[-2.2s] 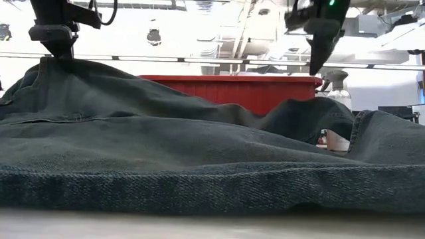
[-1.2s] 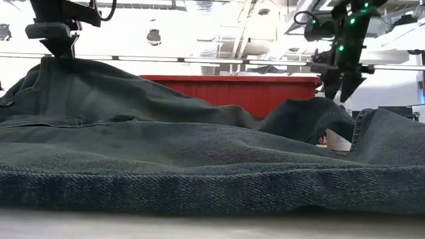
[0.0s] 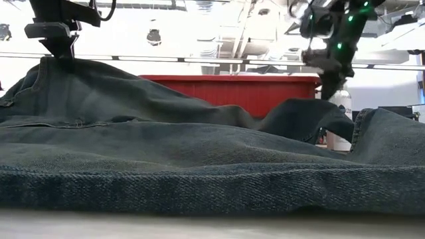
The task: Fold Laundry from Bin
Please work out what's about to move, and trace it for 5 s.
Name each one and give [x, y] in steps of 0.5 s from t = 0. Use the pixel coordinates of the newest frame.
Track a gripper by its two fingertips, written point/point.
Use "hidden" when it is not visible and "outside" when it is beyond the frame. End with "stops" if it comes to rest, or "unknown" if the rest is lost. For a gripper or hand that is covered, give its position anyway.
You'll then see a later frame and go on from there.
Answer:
dark blue jeans: [203, 149] [203, 149] [203, 149] [204, 149] [204, 149] [204, 149] [206, 145] [210, 137] [212, 127] [212, 115] [212, 110]
robot's left gripper: [76, 71]/[75, 71] [76, 70]/[76, 71] [77, 70]/[77, 71] [76, 71]/[76, 71] [76, 71]/[76, 71] [76, 71]/[76, 71] [77, 70]/[77, 71] [86, 55]/[86, 55] [65, 53]/[65, 52] outside outside
robot's right gripper: [320, 106]/[320, 106] [329, 121]/[330, 121] [329, 155]/[335, 153] [331, 116]/[332, 118] [317, 65]/[318, 69] [305, 98]/[304, 104] [311, 106]/[311, 106] [309, 57]/[309, 57] [332, 38]/[332, 38] [400, 2]/[399, 3] outside

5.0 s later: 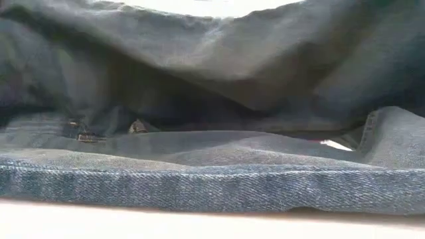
dark blue jeans: [212, 110] [212, 108] [212, 110] [212, 113] [214, 126] [216, 145] [216, 150] [216, 159] [216, 163] stops

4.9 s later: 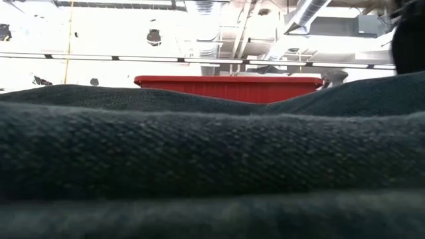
dark blue jeans: [215, 165] [207, 157] [204, 153] [205, 154] [206, 153] [209, 150] [206, 153] [204, 153] [202, 153] [202, 153] [197, 152]
robot's right gripper: outside [327, 162]/[328, 162] [293, 101]/[294, 101] [335, 49]/[323, 58] [331, 128]/[323, 124] [331, 74]/[331, 74] [383, 115]/[384, 113] [394, 112]/[398, 109] [354, 67]/[359, 68] [330, 64]/[330, 64] [375, 144]/[375, 144]

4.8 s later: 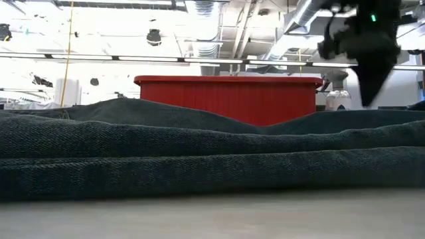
dark blue jeans: [202, 153] [190, 152] [187, 151] [188, 149] [188, 148] [187, 147] [188, 147] [197, 143] [211, 136] [224, 127] [225, 118]
robot's right gripper: [365, 115]/[365, 115] [339, 171]/[339, 171] [293, 112]/[294, 112] [344, 118]/[345, 118] [366, 144]/[374, 141] [351, 146]/[367, 142] [356, 154]/[357, 153] [349, 97]/[350, 98] [330, 46]/[330, 47] [285, 0]/[285, 1] outside

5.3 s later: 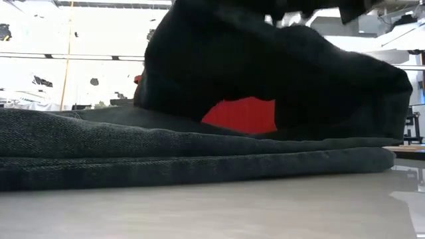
dark blue jeans: [223, 116] [206, 137] [203, 138] [203, 138] [203, 138] [203, 138] [202, 137] [201, 136] stops
robot's left gripper: outside outside [155, 49]/[161, 36] [167, 38]/[170, 29] [155, 64]/[150, 53] [149, 95]/[135, 85] [159, 96]/[150, 92] [123, 73]/[123, 73] [44, 19]/[44, 19] [96, 34]/[86, 29] [116, 79]/[90, 74]
robot's right gripper: [181, 8]/[181, 10] [186, 50]/[184, 89] [252, 42]/[248, 56] [271, 69]/[263, 78] [267, 71]/[261, 81] [266, 72]/[261, 82] [263, 80]/[262, 87] [276, 96]/[276, 100] [284, 95]/[278, 100] [286, 96]/[281, 102] [291, 100]/[284, 104]

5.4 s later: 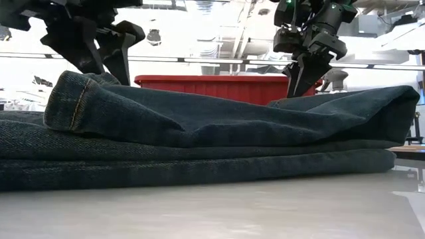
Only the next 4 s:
dark blue jeans: [199, 135] [194, 133] [182, 128] [172, 126] [169, 124] [171, 128] [173, 133] [172, 132] [168, 129]
robot's left gripper: [127, 85]/[109, 86] [101, 92]/[101, 92] [63, 62]/[63, 62] [53, 47]/[53, 47] [47, 42]/[47, 42] [67, 45]/[66, 45] [61, 68]/[60, 68] [67, 67]/[67, 66] [77, 65]/[77, 65]
robot's right gripper: [291, 102]/[284, 105] [292, 101]/[282, 106] [290, 117]/[278, 122] [281, 104]/[268, 110] [301, 129]/[290, 134] [312, 126]/[311, 127] [325, 141]/[325, 141] [337, 164]/[337, 164] [358, 170]/[358, 170]

